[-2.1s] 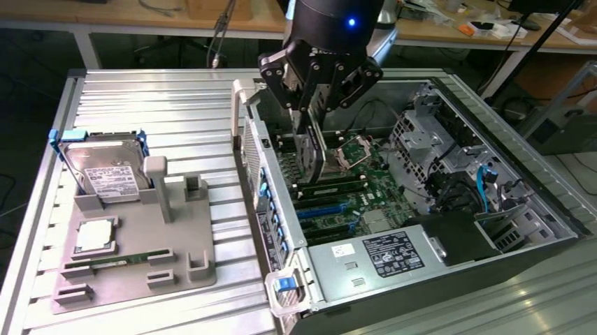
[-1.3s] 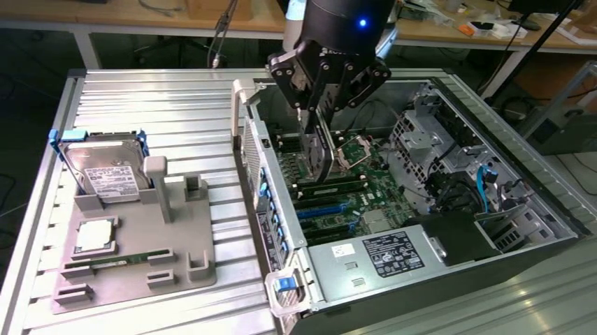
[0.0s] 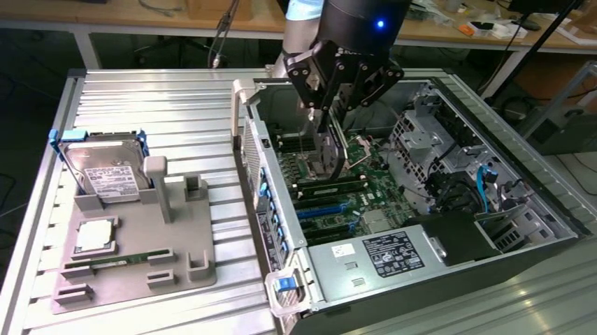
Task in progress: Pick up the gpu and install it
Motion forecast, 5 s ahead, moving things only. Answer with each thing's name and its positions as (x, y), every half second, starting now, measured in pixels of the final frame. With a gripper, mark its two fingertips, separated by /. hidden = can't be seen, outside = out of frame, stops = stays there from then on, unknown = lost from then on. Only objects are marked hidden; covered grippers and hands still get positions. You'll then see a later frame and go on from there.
graphics card with black fan: (328, 136) (332, 136) (336, 136) (340, 136) (344, 135) (348, 135) (353, 135) (356, 134) (360, 134) (365, 133) (369, 133)
gripper: (333, 126)/(321, 127) (337, 126)/(325, 126) (342, 126)/(329, 126) (345, 125)/(333, 126) (349, 125)/(337, 125) (353, 125)/(341, 125) (358, 124)/(346, 125) (362, 124)/(350, 124) (365, 124)/(354, 124) (369, 124)/(358, 124) (375, 123)/(363, 124)

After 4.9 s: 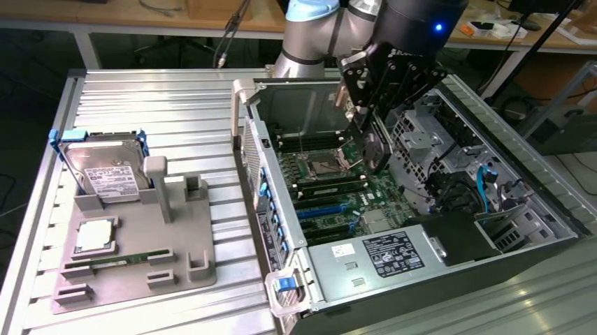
graphics card with black fan: (368, 133) (374, 132) (379, 132) (384, 131) (389, 130) stops
gripper: (374, 123)/(363, 124) (378, 123)/(367, 123) (384, 122)/(373, 123) (391, 122)/(380, 122) (396, 122)/(385, 122) stops

